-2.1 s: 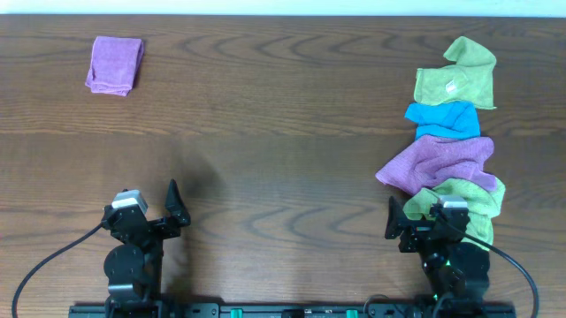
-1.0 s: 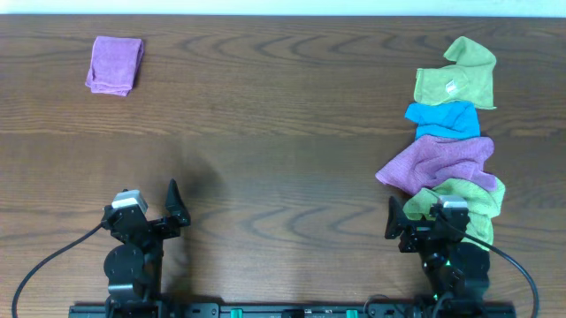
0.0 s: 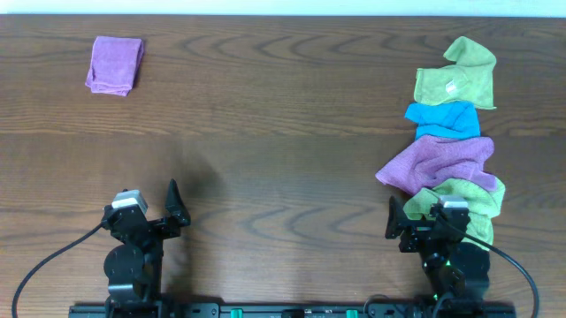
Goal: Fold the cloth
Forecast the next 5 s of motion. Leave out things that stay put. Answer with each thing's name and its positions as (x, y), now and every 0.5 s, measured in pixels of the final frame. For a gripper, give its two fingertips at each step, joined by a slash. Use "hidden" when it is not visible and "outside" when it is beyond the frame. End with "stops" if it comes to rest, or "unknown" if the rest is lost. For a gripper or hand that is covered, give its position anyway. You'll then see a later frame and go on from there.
green cloth with white tag: (459, 78) (459, 78) (459, 78) (459, 78) (458, 77) (437, 80) (357, 90) (319, 110) (329, 140) (336, 163) (335, 162)
robot's right gripper: (393, 198)/(437, 198) (415, 171)/(456, 181) (458, 94)/(498, 121) (444, 58)/(485, 77) (449, 72)/(483, 91) (453, 72)/(453, 72) (398, 5)/(398, 5) (349, 56)/(349, 56) (345, 101)/(378, 100) (302, 154)/(325, 144) (307, 158)/(327, 148)

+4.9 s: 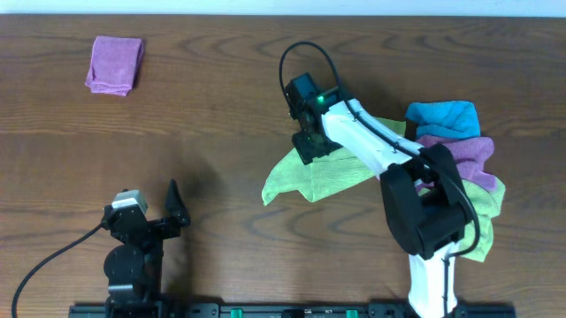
green cloth with white tag: (336, 163) (333, 159) (281, 100) (250, 73) (249, 92) (290, 90) (306, 89) (306, 89) (306, 89) (307, 90) (309, 98)
robot's right gripper: (307, 157)/(328, 147) (315, 153)/(316, 152) (265, 79)/(265, 79) (267, 55)/(267, 55) (231, 66)/(231, 66) (252, 14)/outside (275, 68)/(295, 49) (290, 116)/(299, 109) (292, 122)/(302, 115) (307, 127)/(307, 127) (333, 139)/(333, 139)

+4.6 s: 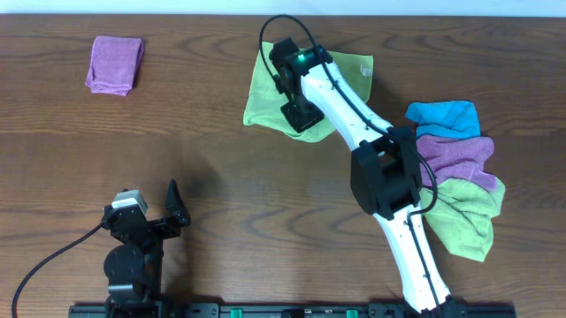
green cloth with white tag: (308, 90) (309, 100) (310, 109) (309, 109) (299, 114) (264, 132) stops
robot's left gripper: (129, 192)/(172, 182) (129, 192)/(172, 182) (129, 192)/(172, 182) (129, 192)/(172, 182) (129, 192)/(172, 182) (129, 192)/(172, 182) (129, 192)/(172, 182) (129, 192)/(172, 182) (129, 192)/(172, 182) (130, 192)/(172, 182) (174, 189)/(203, 186)
robot's right gripper: (312, 124)/(312, 124) (328, 143)/(329, 142) (302, 124)/(310, 124) (298, 94)/(298, 94) (284, 104)/(284, 104) (242, 131)/(242, 131) (249, 85)/(276, 73) (284, 104)/(322, 86) (300, 100)/(352, 68) (254, 33)/outside (309, 120)/(359, 82)

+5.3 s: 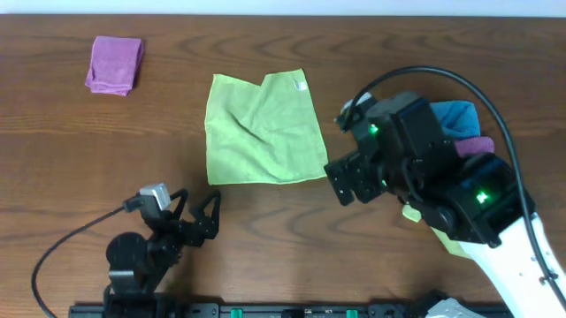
green cloth with white tag: (264, 132) (264, 132) (264, 132) (264, 132) (264, 132) (264, 132) (264, 132) (264, 130) (265, 125) (265, 121) (267, 118)
robot's left gripper: (187, 191)/(218, 191) (205, 157)/(241, 159) (198, 172)/(236, 171) (197, 183)/(227, 174) (208, 187)/(232, 177) (210, 179)/(232, 170) (214, 178)/(228, 172) (220, 181)/(221, 181) (215, 156)/(215, 155) (203, 158)/(203, 158) (205, 126)/(206, 126)
robot's right gripper: (329, 172)/(377, 144) (368, 166)/(419, 154) (327, 165)/(357, 161) (337, 150)/(356, 151) (332, 162)/(346, 165) (329, 165)/(342, 169) (320, 167)/(330, 171) (324, 167)/(324, 167) (326, 154)/(326, 154) (331, 144)/(331, 144) (322, 113)/(322, 113)

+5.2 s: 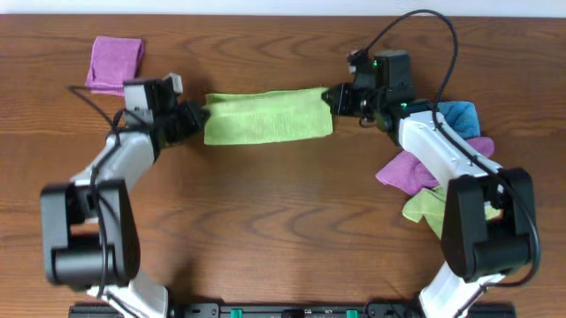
green cloth with white tag: (269, 117) (268, 115) (268, 113) (267, 113) (265, 113) (273, 111) (323, 99) (315, 98) stops
robot's left gripper: (208, 110)/(208, 110) (213, 118)/(213, 118) (205, 87)/(207, 87) (225, 119)/(226, 119) (224, 121)/(225, 121) (216, 111)/(216, 111) (173, 75)/(174, 75) (174, 83)/(176, 83) (175, 85)/(196, 80) (258, 99)/(288, 92) (279, 108)/(307, 98)
robot's right gripper: (323, 92)/(323, 92) (325, 110)/(325, 110) (330, 66)/(331, 67) (330, 91)/(340, 93) (318, 105)/(336, 113) (315, 117)/(315, 117) (349, 84)/(349, 84) (308, 104)/(322, 102) (283, 93)/(300, 92) (358, 73)/(358, 73) (343, 77)/(343, 77)

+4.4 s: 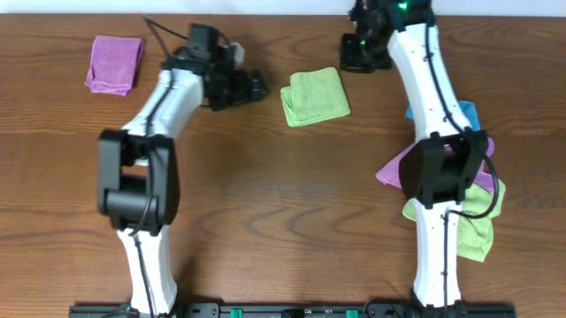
green cloth with white tag: (315, 98) (312, 100) (310, 102) (264, 84) (153, 37) (90, 6) (91, 23) (109, 36) (120, 47) stops
robot's left gripper: (242, 100)/(273, 92) (280, 105)/(308, 97) (280, 108)/(308, 98) (292, 113)/(293, 112) (206, 32)/(207, 32) outside (81, 22)/(81, 21) (99, 33)/(99, 32) (118, 68)/(111, 47) (102, 107)/(99, 68) (80, 88)/(124, 71)
robot's right gripper: (349, 68)/(349, 68) (345, 76)/(345, 76) (331, 89)/(331, 89) (321, 92)/(321, 92) (368, 47)/(368, 47) (357, 47)/(357, 47) (347, 60)/(347, 60) (334, 61)/(334, 61) (328, 63)/(328, 63) (326, 65)/(329, 65) (360, 65)/(412, 59)

